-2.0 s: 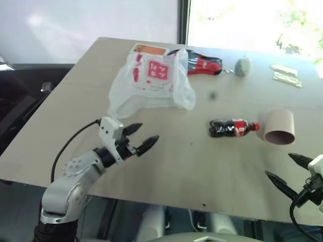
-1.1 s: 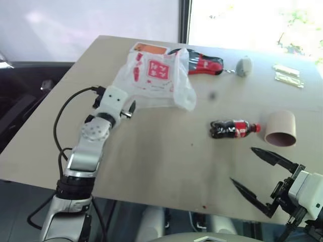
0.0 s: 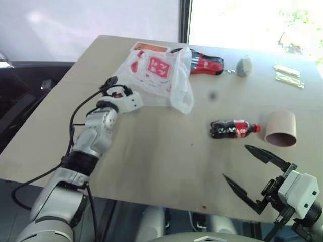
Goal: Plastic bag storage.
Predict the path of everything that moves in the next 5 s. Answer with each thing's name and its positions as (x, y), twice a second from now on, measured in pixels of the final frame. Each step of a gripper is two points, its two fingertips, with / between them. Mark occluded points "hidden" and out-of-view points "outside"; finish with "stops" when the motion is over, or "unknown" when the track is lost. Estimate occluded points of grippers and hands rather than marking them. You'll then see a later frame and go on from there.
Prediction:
white plastic bag with red print: (155, 80) (154, 79) (155, 78) (161, 84) (166, 89) (163, 92) (164, 98) (156, 101) (158, 94) (164, 92) (162, 92)
small cola bottle: (234, 129) (234, 129) (234, 129) (233, 128) (232, 129) (211, 131) (178, 120) (149, 105) (137, 102) stops
pink cup: (280, 128) (280, 128) (280, 128) (279, 128) (278, 128) (277, 125) (277, 125) (277, 125) (284, 128) (282, 130) (251, 124)
left gripper: (116, 76)/(131, 95) (120, 77)/(126, 83) (120, 70)/(123, 71) (135, 77)/(137, 78) (146, 85)/(148, 87) (142, 94)/(144, 96) (153, 117)/(155, 119) (153, 121)/(155, 123) (148, 104)/(150, 106) (150, 100)/(152, 102) (149, 98)/(151, 100)
right gripper: (222, 173)/(245, 145) (221, 174)/(243, 146) (218, 164)/(239, 139) (226, 149)/(238, 125) (230, 136)/(233, 118) (212, 146)/(215, 127) (175, 131)/(177, 113) (153, 110)/(156, 99) (183, 109)/(197, 95) (231, 120)/(246, 99) (225, 118)/(233, 100)

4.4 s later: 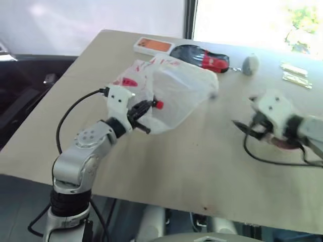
white plastic bag with red print: (164, 92) (162, 92) (160, 92) (157, 92) (154, 93) (153, 90) (152, 76) (171, 63) (233, 45) (230, 45) (208, 47)
small cola bottle: (140, 101) (139, 102) (137, 102) (135, 102) (133, 103) (133, 102) (134, 98) (153, 101) (222, 81) (218, 88) (198, 78)
pink cup: (288, 131) (257, 125) (227, 119) (182, 106) (155, 86) (142, 79) (141, 77) (161, 76) (230, 56) (226, 58) (201, 54)
left gripper: (150, 100)/(152, 102) (149, 98)/(151, 100) (148, 96)/(150, 98) (148, 95)/(150, 97) (143, 97)/(145, 99) (139, 91)/(141, 93) (125, 55)/(127, 57) (87, 0)/(91, 0) (137, 0)/(141, 0) (201, 106)/(203, 108) (201, 81)/(203, 82)
right gripper: (232, 120)/(248, 98) (226, 118)/(236, 99) (221, 116)/(223, 101) (191, 108)/(191, 94) (180, 104)/(185, 87) (179, 91)/(188, 72) (191, 64)/(193, 55) (225, 0)/(225, 0) outside outside outside

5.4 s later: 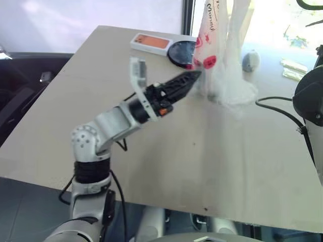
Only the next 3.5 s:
white plastic bag with red print: (223, 55) (204, 55) (213, 55) (222, 54) (229, 53) (225, 53) (207, 46) (194, 39)
small cola bottle: (215, 86) (197, 86) (202, 86) (207, 86) (210, 87) (209, 87) (189, 79) (167, 76)
pink cup: (217, 60) (199, 59) (207, 60) (216, 60) (221, 60) (218, 60) (204, 49) (192, 50)
left gripper: (199, 71)/(201, 72) (217, 82)/(220, 85) (220, 84)/(223, 86) (223, 85)/(226, 88) (232, 86)/(234, 89) (239, 78)/(242, 81) (185, 41)/(187, 42) (147, 0)/(150, 0)

